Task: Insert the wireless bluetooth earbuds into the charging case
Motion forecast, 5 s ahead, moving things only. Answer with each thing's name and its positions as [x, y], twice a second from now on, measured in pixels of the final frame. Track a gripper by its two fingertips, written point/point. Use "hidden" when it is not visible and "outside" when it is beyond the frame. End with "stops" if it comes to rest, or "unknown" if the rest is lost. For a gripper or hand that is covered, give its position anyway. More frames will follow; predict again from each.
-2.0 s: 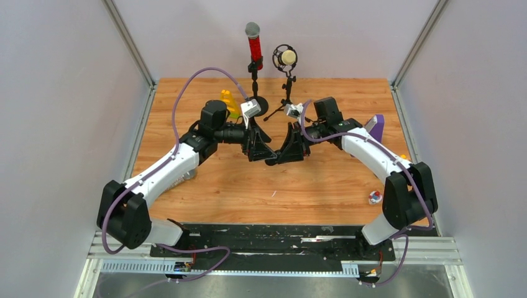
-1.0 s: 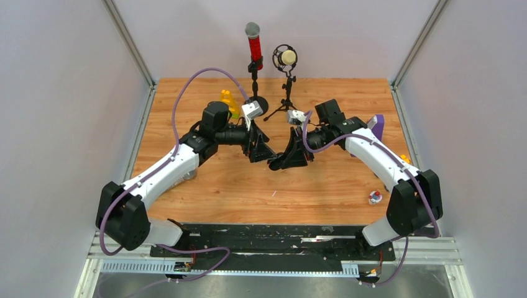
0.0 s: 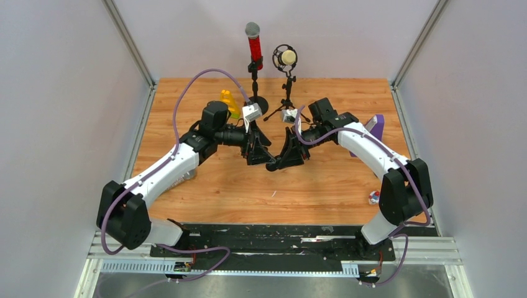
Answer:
black charging case: [273, 165] [274, 160] [276, 155] [278, 150] [278, 149] [278, 149] [278, 149] [276, 151] [275, 154] stops
robot's left gripper: [271, 144]/[275, 160] [273, 155]/[275, 165] [274, 158]/[275, 160] [275, 153]/[275, 156] [275, 152]/[275, 155] [274, 152]/[275, 155] [274, 153]/[275, 155] [271, 145]/[275, 157] stops
robot's right gripper: [278, 166]/[277, 162] [278, 160]/[278, 156] [279, 159]/[278, 155] [284, 154]/[283, 146] [282, 156]/[280, 150] [280, 156]/[279, 152] [280, 155]/[278, 152] [279, 157]/[278, 154] stops

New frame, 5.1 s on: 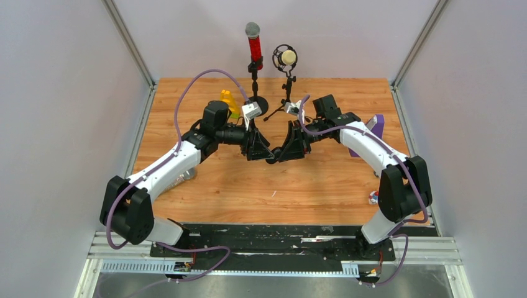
robot's left gripper: [270, 145]/[274, 156] [268, 144]/[273, 154] [264, 138]/[270, 148] [263, 135]/[268, 146] [268, 146]/[271, 154] stops

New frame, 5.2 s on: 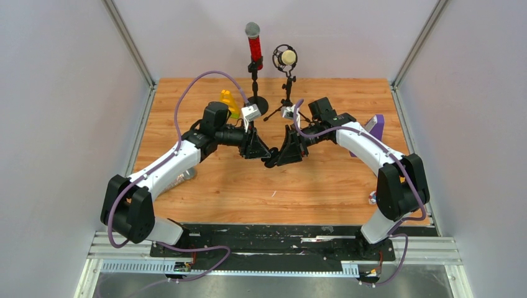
black charging case: [270, 157] [270, 158] [270, 158] [270, 158] [270, 159] [267, 156] [259, 147] [249, 150] [241, 155] [233, 159] [233, 160]
robot's left gripper: [269, 150]/[271, 155] [269, 149]/[271, 157] [270, 150]/[272, 156] [270, 151]/[272, 158] [270, 153]/[272, 157] [271, 154]/[271, 155] [258, 142]/[259, 144] [236, 154]/[237, 156] [230, 154]/[231, 156] stops
robot's right gripper: [276, 164]/[275, 161] [276, 164]/[275, 161] [276, 165]/[275, 162] [276, 165]/[275, 162] [277, 165]/[275, 162] [278, 168]/[274, 158] [279, 158]/[283, 142] [273, 141]/[283, 133] [263, 144]/[269, 140] [264, 149]/[269, 146] [264, 153]/[269, 150]

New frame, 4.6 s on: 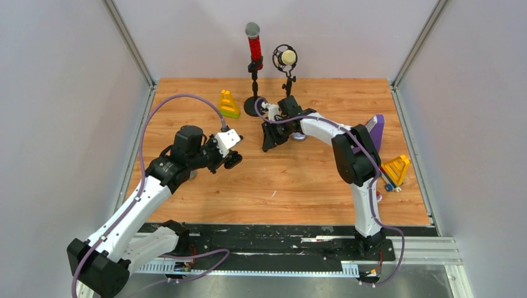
black charging case: [233, 160] [234, 160] [234, 161] [234, 161] [234, 161] [234, 161] [235, 162] [237, 164] [247, 157] hidden hidden
black earbud: [264, 149] [264, 149] [264, 149] [264, 149] [264, 151] [263, 154] [277, 154] [293, 154] hidden hidden hidden
robot's left gripper: [229, 155]/[231, 157] [230, 155]/[231, 157] [230, 156]/[231, 158] [230, 156]/[231, 158] [230, 155]/[231, 157] [230, 155]/[231, 157] [231, 155]/[232, 157] [233, 158]/[235, 160] [245, 152]/[245, 154] [255, 155]/[256, 157] [260, 164]/[261, 165]
robot's right gripper: [264, 149]/[269, 147] [264, 153]/[269, 151] [268, 147]/[272, 145] [267, 145]/[271, 143] [264, 149]/[268, 147] [262, 152]/[264, 151] [264, 155]/[265, 154] [293, 152]/[293, 151] [282, 154]/[282, 153] [265, 170]/[265, 169] [260, 177]/[260, 176]

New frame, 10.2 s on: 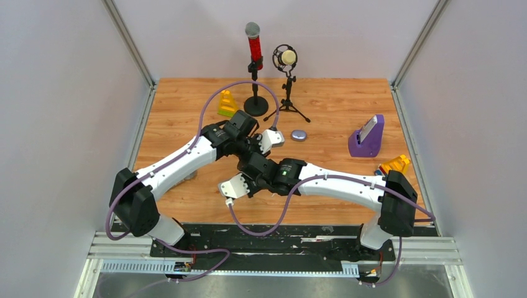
black charging case: hidden hidden [239, 156] [224, 159] [221, 160] stops
black earbud: hidden hidden hidden [240, 137] [240, 137] [240, 137] [240, 137] [239, 142] [238, 145] stops
robot's left gripper: [260, 166]/[261, 167] [258, 157]/[259, 159] [237, 152]/[238, 154] [221, 153]/[222, 155] [216, 155]/[218, 157] [215, 154]/[218, 157] stops
robot's right gripper: [255, 171]/[254, 171] [253, 170]/[251, 166] [277, 149]/[277, 140] [264, 123]/[268, 115] [245, 125]/[251, 121] [240, 133]/[247, 132] [236, 130]/[244, 131] [238, 138]/[242, 139] [238, 148]/[243, 148] [239, 141]/[243, 135] [232, 150]/[235, 144]

